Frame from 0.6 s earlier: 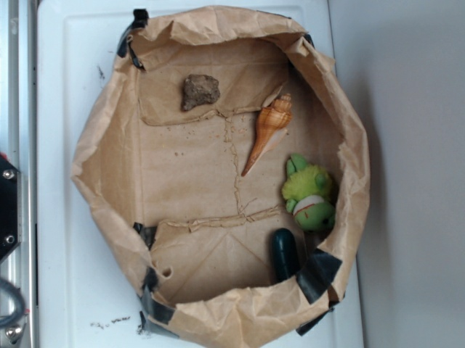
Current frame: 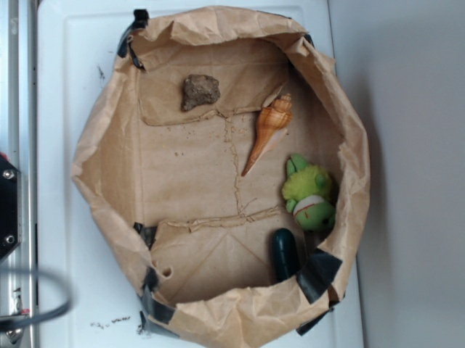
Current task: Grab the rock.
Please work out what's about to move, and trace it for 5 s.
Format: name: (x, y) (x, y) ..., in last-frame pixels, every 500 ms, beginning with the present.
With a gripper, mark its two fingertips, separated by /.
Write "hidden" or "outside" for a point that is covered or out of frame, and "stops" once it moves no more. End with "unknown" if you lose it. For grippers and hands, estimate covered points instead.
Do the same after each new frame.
orange spiral seashell: (270, 128) (270, 128) (270, 128) (270, 128) (270, 128) (270, 128) (270, 128) (270, 128) (270, 128) (283, 128) (289, 125)
black robot gripper: outside outside (203, 181)/(222, 98) (210, 176)/(214, 96) (217, 170)/(206, 95) (228, 156)/(198, 90) (242, 136)/(189, 83) (239, 135)/(186, 84) (223, 131)/(171, 86) (234, 124)/(181, 80) (236, 118)/(182, 81)

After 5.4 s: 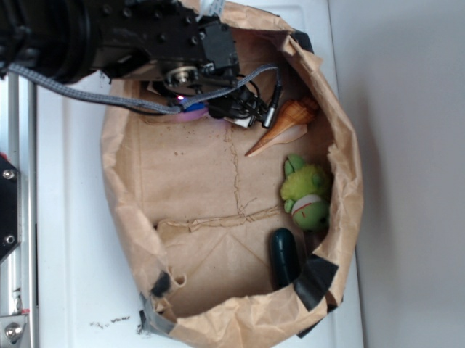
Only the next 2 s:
black robot gripper: (227, 112)/(169, 86) (229, 104)/(174, 82) (236, 98)/(183, 80) (231, 103)/(191, 86) (217, 117)/(185, 96)

